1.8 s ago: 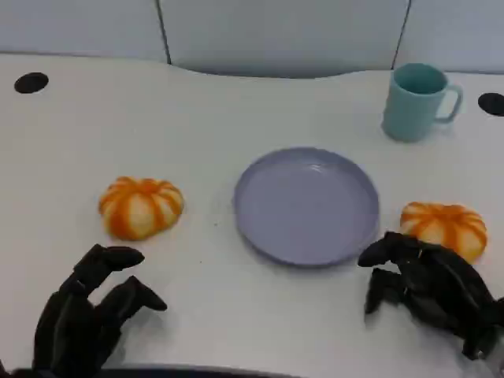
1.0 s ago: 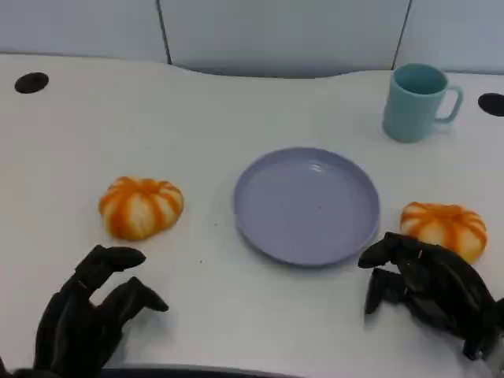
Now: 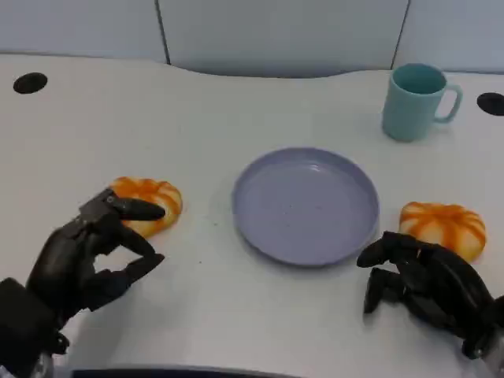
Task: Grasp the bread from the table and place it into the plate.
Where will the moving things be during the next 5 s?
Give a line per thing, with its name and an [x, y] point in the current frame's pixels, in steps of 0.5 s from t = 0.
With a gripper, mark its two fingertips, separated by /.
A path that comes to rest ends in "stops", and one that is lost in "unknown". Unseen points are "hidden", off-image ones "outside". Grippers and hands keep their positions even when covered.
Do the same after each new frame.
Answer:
orange striped bread roll: [141, 208] [141, 208] [141, 208] [141, 208] [141, 208] [141, 208] [141, 209] [139, 214] [137, 214] [144, 195] [179, 160]
left gripper: [163, 257]/[164, 213] [146, 250]/[154, 174] [134, 242]/[150, 154] [129, 232]/[146, 151] [131, 231]/[145, 165] [135, 229]/[150, 178] [138, 229]/[150, 187] [134, 233]/[147, 193] [132, 234]/[144, 195] [140, 218]/[148, 177] [171, 190]/[183, 142]
right gripper: [366, 313]/[358, 264] [367, 313]/[358, 264] [369, 313]/[361, 265] [368, 314]/[361, 266] [368, 316]/[362, 268] [368, 318]/[363, 271] [369, 323]/[365, 275] [370, 327]/[365, 279] [371, 328]/[366, 280] [371, 326]/[366, 277] [366, 320]/[362, 272]

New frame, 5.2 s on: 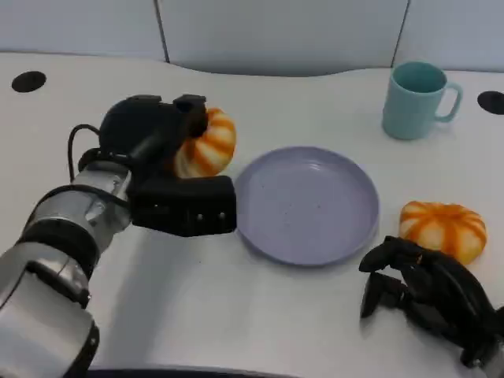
orange striped bread roll: [199, 145] [258, 138] [291, 156] [296, 166] [293, 166] [287, 166] [290, 174] [307, 185] stops
left gripper: [188, 177]/[203, 127] [241, 169]/[264, 120] [272, 181]/[298, 138] [277, 190]/[303, 151] [274, 190]/[300, 157] [271, 190]/[295, 165] [269, 193]/[293, 172] [268, 191]/[292, 166] [268, 175]/[287, 136] [259, 166]/[265, 126] [217, 200]/[218, 155]
right gripper: [363, 317]/[360, 269] [355, 312]/[353, 264] [353, 311]/[352, 261] [353, 312]/[352, 261] [351, 312]/[351, 261] [351, 312]/[351, 261] [351, 313]/[350, 261] [351, 313]/[350, 261] [351, 316]/[348, 265] [355, 314]/[351, 264] [356, 312]/[353, 262]

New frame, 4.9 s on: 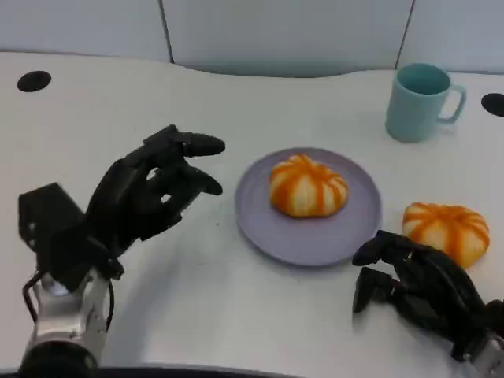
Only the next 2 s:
left gripper: [221, 191]/[224, 146] [200, 235]/[190, 190] [187, 286]/[171, 245] [177, 306]/[161, 265] [172, 305]/[155, 266]
right gripper: [355, 312]/[353, 262] [359, 312]/[356, 261] [360, 309]/[356, 260] [364, 310]/[360, 261] [370, 311]/[363, 261]

